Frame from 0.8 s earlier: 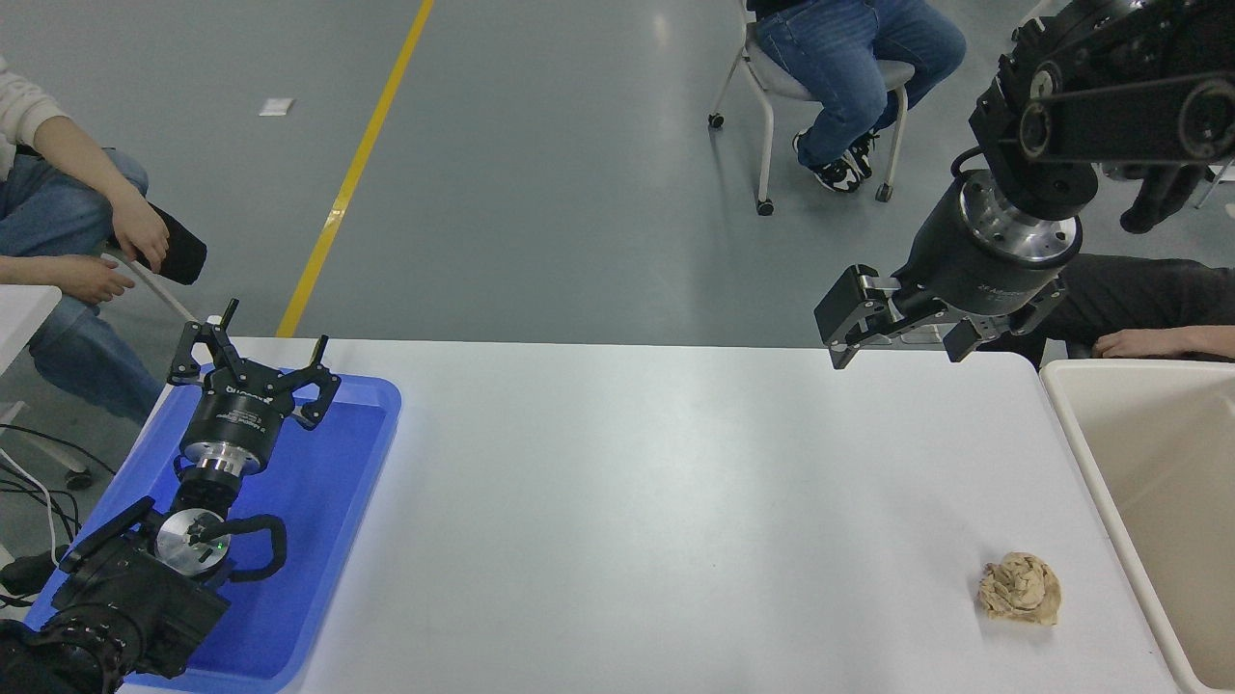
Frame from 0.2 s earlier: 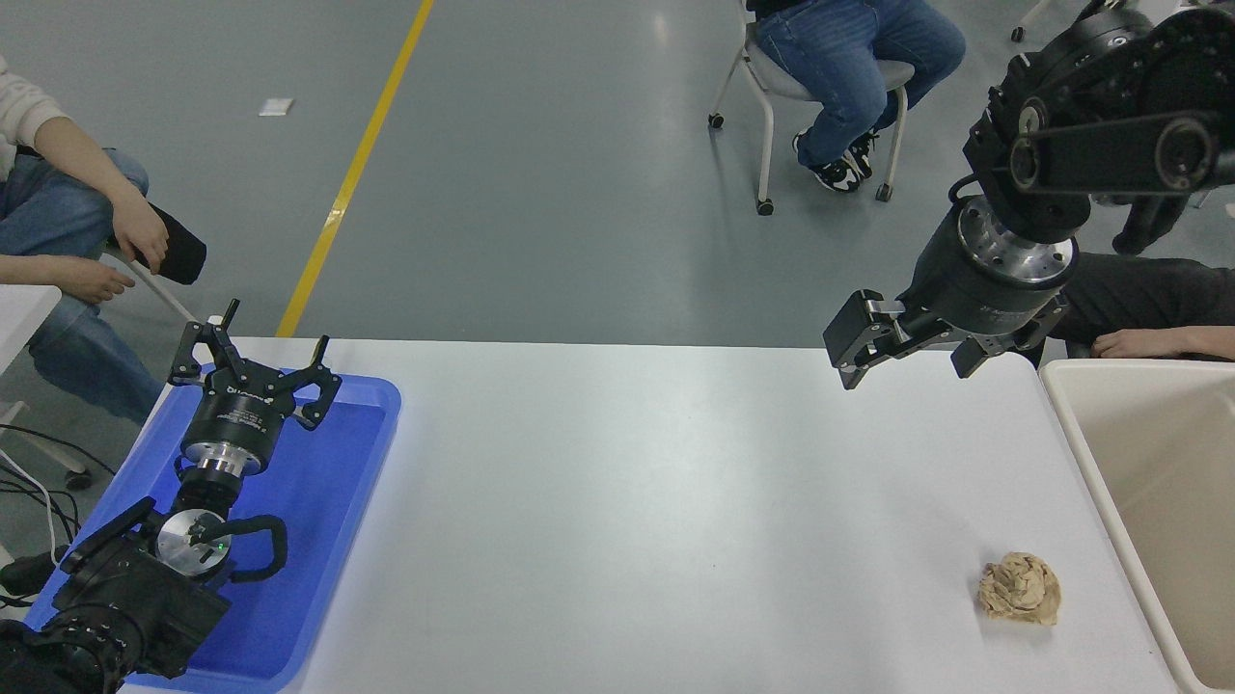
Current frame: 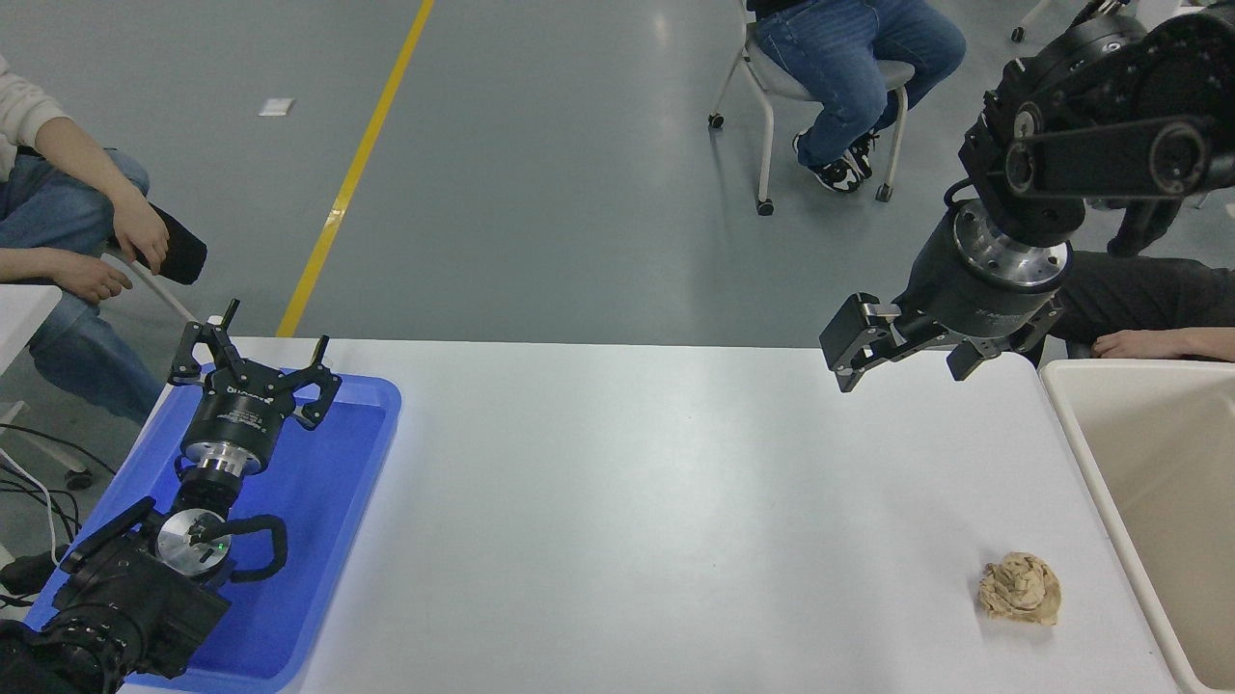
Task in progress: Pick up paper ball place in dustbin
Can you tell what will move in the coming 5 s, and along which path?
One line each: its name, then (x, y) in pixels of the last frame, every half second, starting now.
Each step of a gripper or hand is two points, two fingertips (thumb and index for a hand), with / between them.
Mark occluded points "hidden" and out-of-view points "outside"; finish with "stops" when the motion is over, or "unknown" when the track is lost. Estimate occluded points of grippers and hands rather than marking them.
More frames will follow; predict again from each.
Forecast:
crumpled brown paper ball: (1019, 588) (1019, 588) (1019, 588) (1019, 588) (1019, 588) (1023, 594) (1026, 598) (1065, 519) (1112, 444) (1179, 398) (1214, 393)
left bystander's left hand: (131, 258)/(156, 268) (124, 253)/(147, 266) (97, 254)/(118, 266) (106, 239)/(137, 249) (106, 233)/(129, 241) (99, 237)/(122, 247) (85, 237)/(102, 249) (85, 238)/(103, 249) (87, 240)/(108, 247) stops
right bystander's left hand: (1119, 335)/(1092, 349) (1119, 337)/(1094, 349) outside (1196, 324)/(1167, 345) (1196, 328)/(1167, 349) (1198, 328)/(1173, 347) (1198, 328)/(1173, 347) outside outside outside (1200, 325)/(1176, 346)
robot's right gripper: (851, 379)/(955, 368) (898, 380)/(1001, 373) (978, 455)/(1073, 448) (968, 536)/(1049, 533) (973, 578)/(1050, 575) (984, 588)/(1047, 583) (1015, 584)/(1015, 584) (1054, 500)/(1054, 500) (1103, 404)/(1103, 404) (1156, 376)/(1156, 376) outside

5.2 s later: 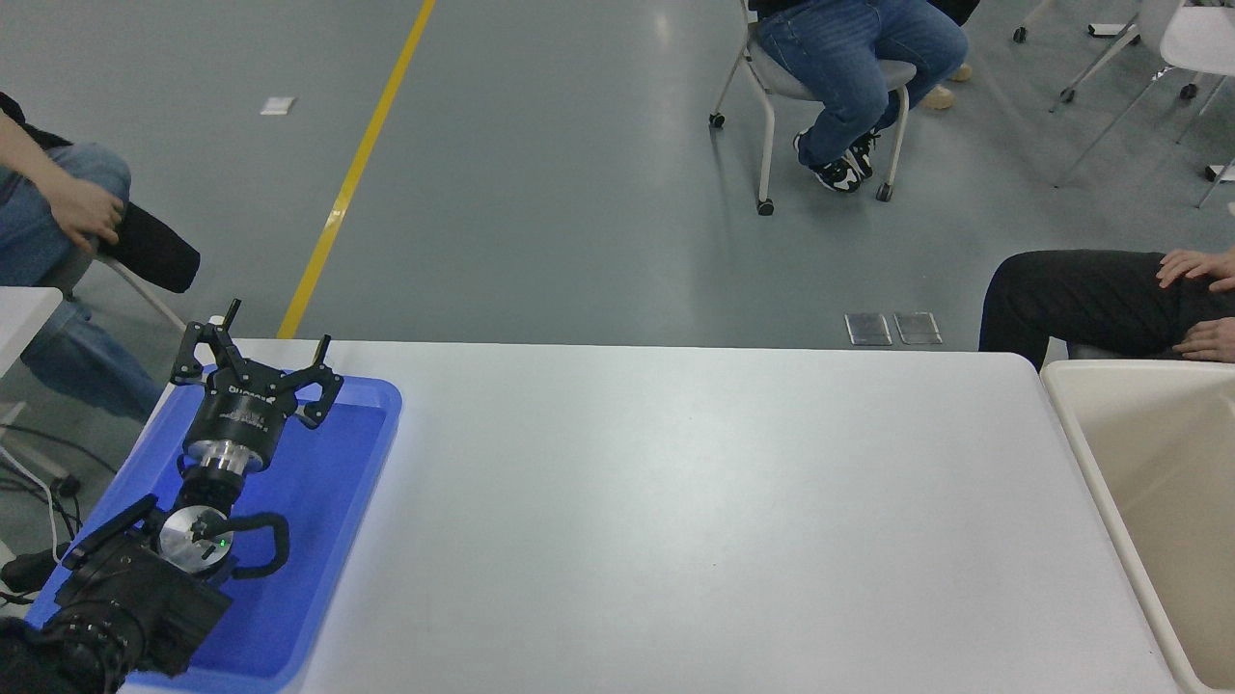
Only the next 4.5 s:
left bystander's left hand: (87, 247)/(116, 243) (91, 245)/(118, 239) (87, 243)/(114, 237) (81, 245)/(107, 236) (71, 239)/(97, 228) (55, 232)/(80, 241) (116, 238)/(142, 248) (140, 239)/(170, 255) (96, 253)/(130, 272) (73, 254)/(103, 270)
left bystander's right hand: outside outside outside outside outside outside (143, 235)/(168, 247) (152, 244)/(174, 262) (129, 258)/(154, 285) (110, 258)/(135, 278)
robot's right gripper: outside outside outside outside (1180, 487)/outside (1167, 473)/outside (1126, 355)/(1166, 419) (1021, 266)/(997, 337) (943, 254)/(886, 315) (952, 291)/(891, 347)

